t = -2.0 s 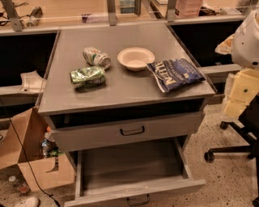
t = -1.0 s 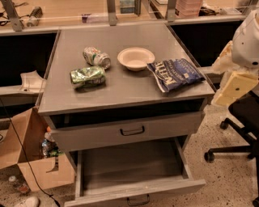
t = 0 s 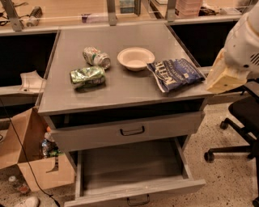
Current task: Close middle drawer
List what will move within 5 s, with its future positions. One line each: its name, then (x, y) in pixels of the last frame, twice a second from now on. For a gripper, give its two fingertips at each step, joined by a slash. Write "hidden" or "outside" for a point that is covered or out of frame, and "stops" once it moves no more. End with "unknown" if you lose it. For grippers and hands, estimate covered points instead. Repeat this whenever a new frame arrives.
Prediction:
robot gripper: (207, 89)/(208, 84) (192, 109)/(193, 104) (187, 121)/(188, 116) (186, 135)/(188, 130) (185, 151)/(186, 146) (183, 166)/(184, 161) (179, 182)/(180, 177) (175, 192)/(176, 187) (171, 199)/(172, 195) (166, 204)/(167, 200) (162, 205)/(163, 203)

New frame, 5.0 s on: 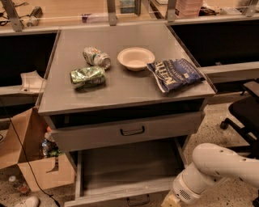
robot gripper: (162, 205)/(163, 203) (161, 205)/(162, 205) (158, 205)/(159, 205) (157, 205)/(158, 205) (157, 205)/(158, 204) (158, 205)/(159, 203) (158, 205)/(159, 203) (159, 205)/(160, 203) (157, 204)/(158, 201) (156, 203)/(157, 200) (155, 201)/(156, 199)

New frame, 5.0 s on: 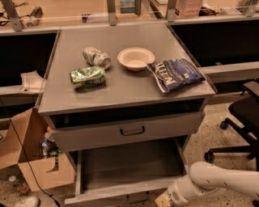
gray drawer with black handle: (132, 172) (132, 172) (132, 171) (132, 171) (132, 171) (132, 171) (132, 171) (132, 171) (132, 171) (132, 168) (131, 166)
robot gripper: (155, 201)/(156, 199) (153, 203)/(159, 196) (149, 205)/(167, 190) (149, 205)/(165, 191) (150, 205)/(161, 194) (154, 203)/(158, 198) (156, 203)/(157, 200) (156, 202)/(157, 199) (156, 198)/(157, 195) (155, 194)/(156, 191) (154, 190)/(155, 187)

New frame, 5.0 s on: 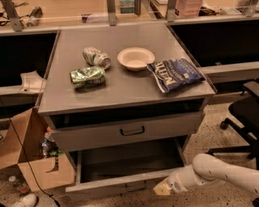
gray drawer with black handle: (131, 166) (131, 166) (131, 165) (131, 164) (131, 164) (131, 164) (130, 160) stops
robot gripper: (154, 190)/(155, 187) (156, 186)/(157, 184) (156, 183)/(157, 181) (156, 182)/(157, 180) (156, 182)/(157, 180) (152, 187)/(160, 179) (149, 194)/(169, 173) (150, 192)/(167, 174) (152, 185)/(160, 177) (153, 183)/(158, 178) (155, 180)/(156, 178)

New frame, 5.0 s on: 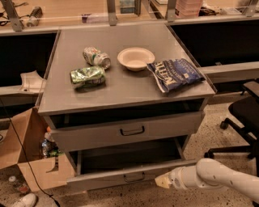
robot gripper: (155, 180)/(156, 178) (153, 177)/(155, 175) (153, 175)/(154, 173) (152, 176)/(154, 173) (151, 177)/(156, 172) (145, 183)/(161, 170) (145, 186)/(166, 167) (148, 180)/(161, 170) (152, 175)/(154, 173) (152, 174)/(153, 172) (151, 170)/(152, 168)

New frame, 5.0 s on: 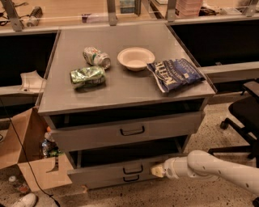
robot gripper: (151, 170)/(152, 168) (151, 169)/(152, 167) (149, 171)/(153, 167) (146, 174)/(157, 164) (142, 178)/(164, 158) (144, 174)/(158, 163) (149, 169)/(151, 167) (150, 167)/(151, 165) (149, 165)/(151, 163) (150, 164)/(151, 162) (151, 161)/(152, 159)

